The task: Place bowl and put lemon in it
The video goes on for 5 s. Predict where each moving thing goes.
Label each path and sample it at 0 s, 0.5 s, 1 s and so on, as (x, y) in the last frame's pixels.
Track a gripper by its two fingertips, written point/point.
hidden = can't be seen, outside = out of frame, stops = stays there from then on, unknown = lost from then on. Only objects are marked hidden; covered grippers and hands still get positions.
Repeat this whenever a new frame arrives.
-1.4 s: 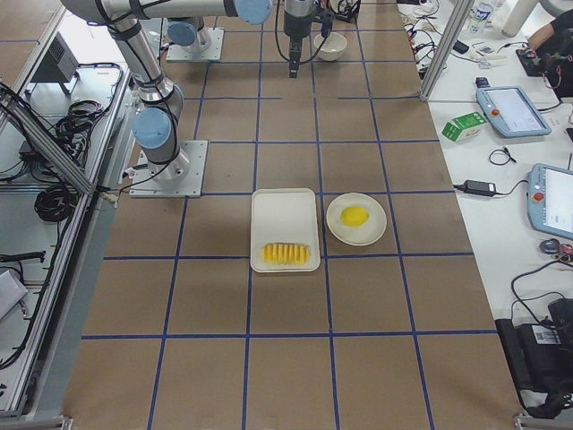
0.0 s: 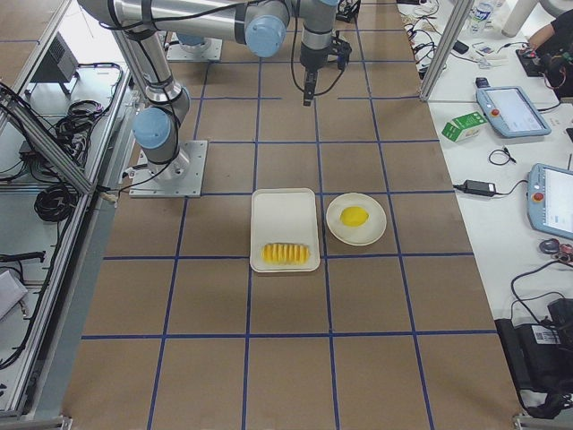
white bowl: (330, 47) (330, 47) (330, 47) (331, 47) (332, 47) (328, 57) (322, 74) hidden hidden hidden (316, 84)
yellow lemon: (355, 216) (355, 216) (355, 216) (355, 216) (355, 216) (354, 216) (353, 216) (350, 190) (348, 163) (344, 135) (337, 106)
robot's left gripper: (329, 9)/(327, 18) (328, 28)/(329, 38) (328, 38)/(331, 47) (329, 44)/(330, 45) (330, 41)/(330, 41) (330, 45)/(330, 45) (325, 64)/(325, 64) (319, 74)/(319, 74) (320, 76)/(320, 80) (327, 50)/(326, 61) (324, 6)/(323, 18)
robot's right gripper: (310, 87)/(308, 106) (330, 129)/(331, 150) (347, 161)/(351, 183) (353, 184)/(361, 206) (354, 198)/(362, 220) (353, 202)/(360, 225) (351, 208)/(356, 224) (349, 207)/(353, 222) (348, 174)/(350, 189) (346, 132)/(346, 145) (339, 100)/(336, 112)

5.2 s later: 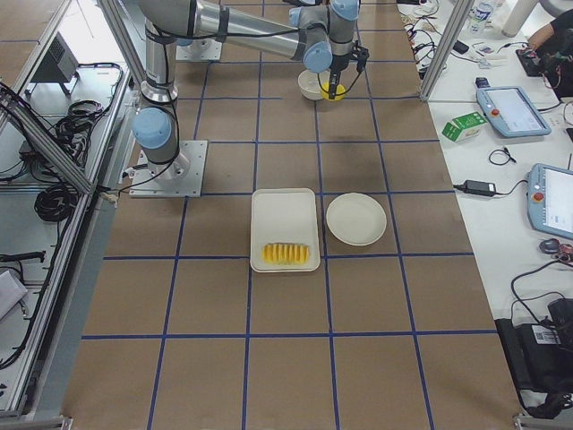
yellow lemon: (333, 91) (326, 83) (319, 77) (317, 82) stops
robot's left gripper: outside/(319, 5) outside outside outside outside outside outside outside stops
robot's right gripper: (333, 87)/(331, 98) (321, 71)/(320, 82) (318, 72)/(317, 83) (317, 78)/(317, 88) (316, 81)/(316, 92) (319, 72)/(320, 87) (318, 60)/(316, 76) (308, 62)/(304, 80) (296, 68)/(294, 85) (293, 65)/(291, 82) (293, 64)/(291, 82)

